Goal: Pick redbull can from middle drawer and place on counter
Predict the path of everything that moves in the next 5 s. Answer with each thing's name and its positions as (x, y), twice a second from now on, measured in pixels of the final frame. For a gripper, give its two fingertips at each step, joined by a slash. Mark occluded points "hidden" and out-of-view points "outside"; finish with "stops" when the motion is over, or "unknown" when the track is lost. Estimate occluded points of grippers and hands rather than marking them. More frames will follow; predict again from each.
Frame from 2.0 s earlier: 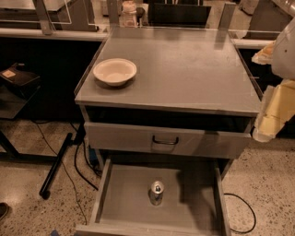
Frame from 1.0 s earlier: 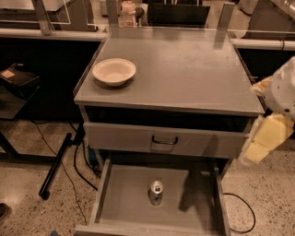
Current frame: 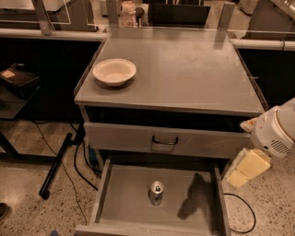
gripper with yellow fingers: (227, 187)/(241, 125) (210, 202)/(225, 147) (198, 209)/(213, 158) (188, 212)/(201, 165) (182, 213)/(195, 168) (179, 213)/(193, 169) (173, 212)/(190, 171) (171, 214)/(189, 173) (164, 219)/(183, 179) (156, 218)/(177, 179) (150, 216)/(170, 177)

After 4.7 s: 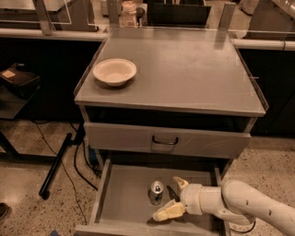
gripper with yellow fingers: (154, 218)/(174, 178) (149, 215)/(168, 176) (147, 212)/(166, 175) (147, 210)/(165, 175) (147, 210)/(164, 177) (146, 208)/(160, 180) (144, 206)/(155, 183) (147, 200)/(152, 187) (148, 198)/(153, 188) (150, 197)/(154, 188) (153, 195)/(157, 185)

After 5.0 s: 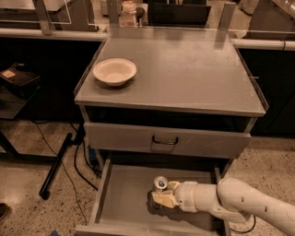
Red Bull can: (159, 193) (163, 183) (172, 165) (180, 150) (187, 148) (201, 130) (207, 120) (213, 106) (218, 84) (213, 71) (200, 69)
gripper with yellow fingers: (153, 195)/(157, 185) (156, 185)/(161, 175) (164, 166)/(169, 157) (171, 150)/(176, 142) (178, 147)/(183, 139) (191, 129)/(198, 121) (197, 119)/(203, 110) (202, 105)/(209, 96) (207, 83)/(214, 75) (203, 70)/(210, 63) (191, 68)/(197, 61)

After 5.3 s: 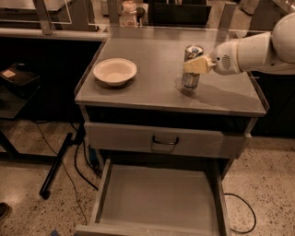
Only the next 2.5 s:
Red Bull can: (192, 68) (189, 68) (186, 68) (184, 69) stops
gripper with yellow fingers: (183, 66)/(189, 59) (181, 67)/(186, 59) (178, 67)/(183, 59) (176, 67)/(181, 60) (176, 68)/(181, 60) (171, 75)/(181, 57)

